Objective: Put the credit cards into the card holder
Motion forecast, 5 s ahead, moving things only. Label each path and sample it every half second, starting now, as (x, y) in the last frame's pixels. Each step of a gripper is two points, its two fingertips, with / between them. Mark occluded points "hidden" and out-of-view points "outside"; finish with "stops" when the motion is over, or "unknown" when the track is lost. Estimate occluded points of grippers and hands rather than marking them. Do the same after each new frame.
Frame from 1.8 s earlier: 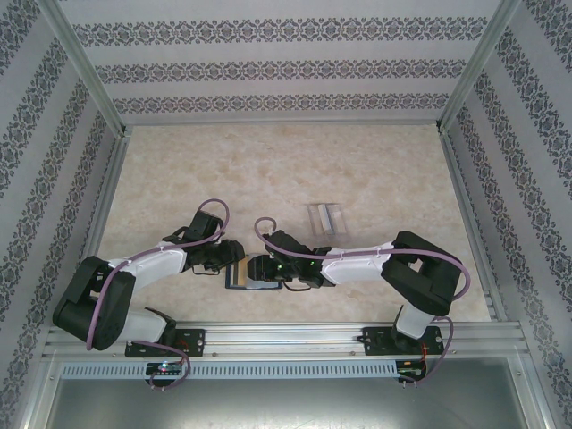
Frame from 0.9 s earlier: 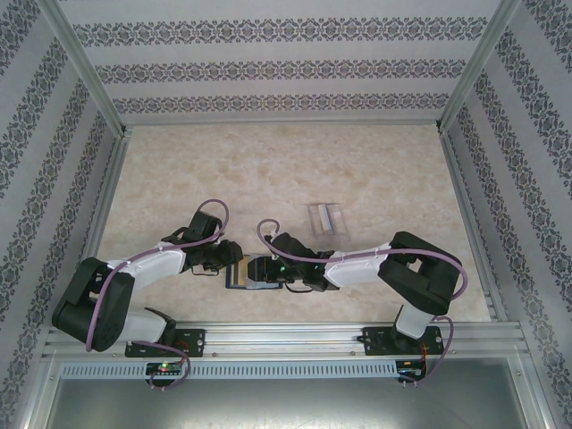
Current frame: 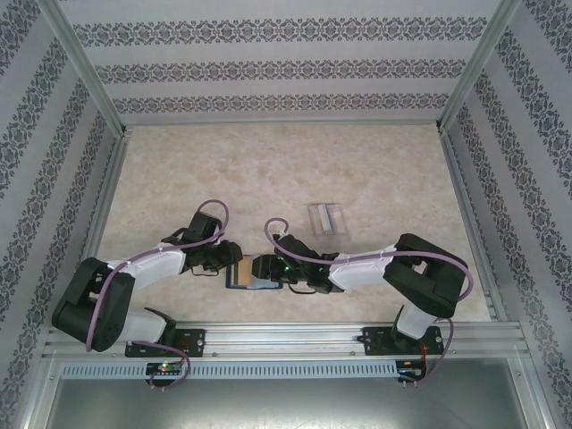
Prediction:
robot's right gripper: (254, 268)/(266, 270) (245, 263)/(257, 264) (250, 267)/(260, 269) (253, 268)/(258, 269) (257, 266)/(260, 266) (255, 265)/(262, 266) (253, 278)/(262, 278) (254, 279)/(261, 279) (255, 281)/(258, 281) (251, 278)/(252, 278) (243, 279)/(253, 276)

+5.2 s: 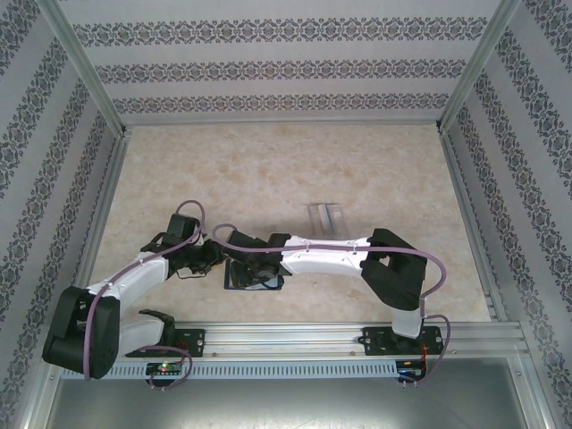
clear plastic card stand: (326, 219) (326, 219) (326, 219) (327, 220) (329, 222) (330, 223) (340, 219) (349, 216) (355, 217) stops
robot's left gripper: (222, 260)/(230, 255) (217, 260)/(227, 251) (215, 264)/(227, 255) (210, 259)/(225, 250) (208, 258)/(224, 249) (205, 255)/(221, 246) (204, 257)/(220, 247) (205, 258)/(221, 249) (209, 258)/(225, 249) (220, 258)/(234, 249) (229, 265)/(240, 258)
robot's right gripper: (239, 278)/(251, 275) (226, 277)/(237, 274) (239, 265)/(251, 260) (307, 222)/(339, 211) (319, 222)/(349, 213) (327, 221)/(354, 210) (339, 214)/(356, 207) (348, 210)/(351, 208) (348, 206)/(348, 206) (327, 210)/(327, 210) (275, 264)/(275, 264)

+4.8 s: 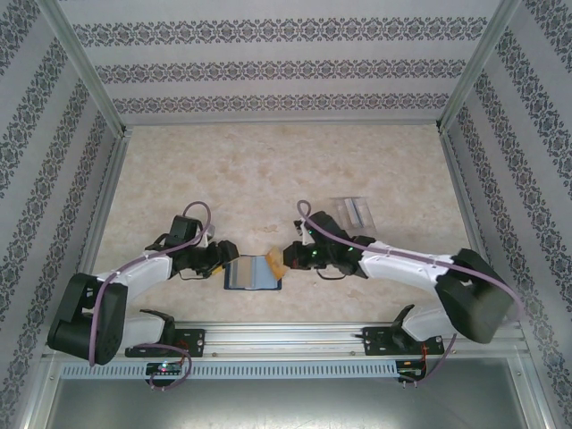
gold credit card: (277, 263) (263, 267) (257, 273) (252, 273) (246, 273) stops
robot's right gripper: (284, 258)/(284, 258) (269, 264)/(269, 264) (266, 271)/(266, 271) (260, 270)/(260, 270) (255, 272)/(255, 272) (250, 272)/(250, 272) (252, 273)/(255, 274) (248, 274)/(249, 274) (252, 272)/(258, 272) (246, 274)/(249, 274) (250, 272)/(260, 271)

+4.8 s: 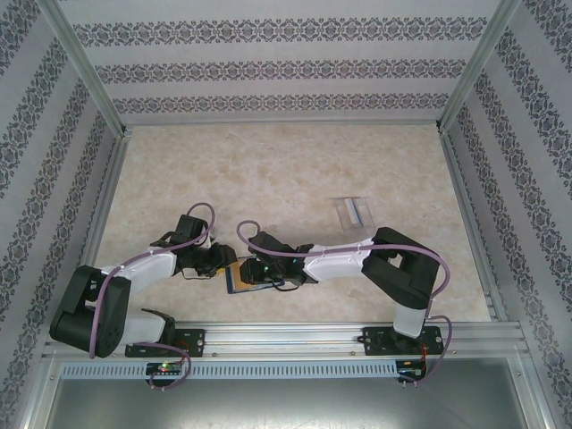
robot's left gripper: (229, 266)/(237, 261) (229, 266)/(238, 261) (229, 266)/(238, 261) (229, 267)/(238, 261) (229, 267)/(238, 261) (230, 268)/(239, 262) (230, 268)/(239, 262) (230, 268)/(239, 261) (229, 266)/(239, 260) (227, 264)/(240, 255) (220, 260)/(233, 249)
robot's right gripper: (243, 275)/(250, 275) (263, 273)/(277, 272) (268, 277)/(279, 276) (269, 277)/(276, 276) (270, 276)/(273, 275) (260, 274)/(266, 273) (257, 276)/(266, 274) (252, 278)/(264, 275) (248, 276)/(261, 272) (236, 277)/(248, 273) (237, 277)/(250, 271)

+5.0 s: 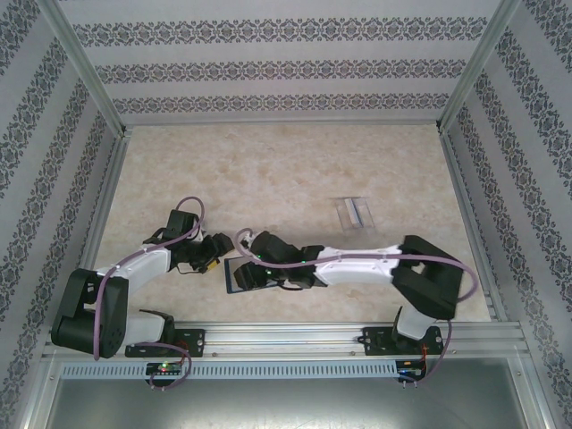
clear plastic card stand: (354, 216) (355, 217) (357, 217) (356, 217) (356, 218) (361, 217) (366, 217) stops
gold credit card: hidden hidden hidden hidden hidden hidden (363, 214) hidden (286, 249) (270, 267) (263, 272)
robot's left gripper: (220, 260)/(233, 249) (219, 261)/(234, 250) (216, 262)/(232, 251) (213, 262)/(230, 252) (212, 262)/(229, 251) (212, 262)/(229, 251) (211, 262)/(229, 251) (210, 264)/(228, 253) (209, 265)/(228, 256) (213, 275)/(232, 267) (215, 277)/(233, 270)
robot's right gripper: (238, 276)/(251, 271) (318, 201)/(342, 196) (348, 207)/(379, 206) (343, 214)/(373, 211) (350, 210)/(376, 207) (358, 206)/(379, 204) (366, 206)/(366, 206) (362, 201)/(362, 201) (302, 238)/(302, 238) (271, 265)/(271, 265) (265, 268)/(266, 268)

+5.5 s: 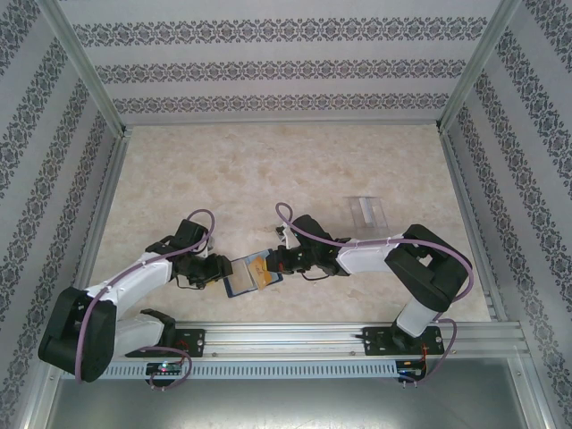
gold credit card: (260, 273) (258, 270) (254, 271) (248, 270) (242, 270) (241, 273) (242, 278) (245, 279) stops
robot's left gripper: (218, 279)/(231, 273) (218, 279)/(229, 275) (218, 279)/(229, 275) (218, 279)/(227, 275) (218, 279)/(226, 275) (218, 279)/(226, 275) (218, 278)/(226, 275) (220, 271)/(225, 269) (225, 268)/(226, 268) stops
robot's right gripper: (265, 267)/(265, 267) (264, 265)/(264, 265) (262, 267)/(262, 267) (253, 263)/(253, 263) (249, 264)/(249, 264) (245, 271)/(245, 271) (246, 276)/(249, 276) (247, 279)/(252, 279) (251, 279)/(260, 279) stops

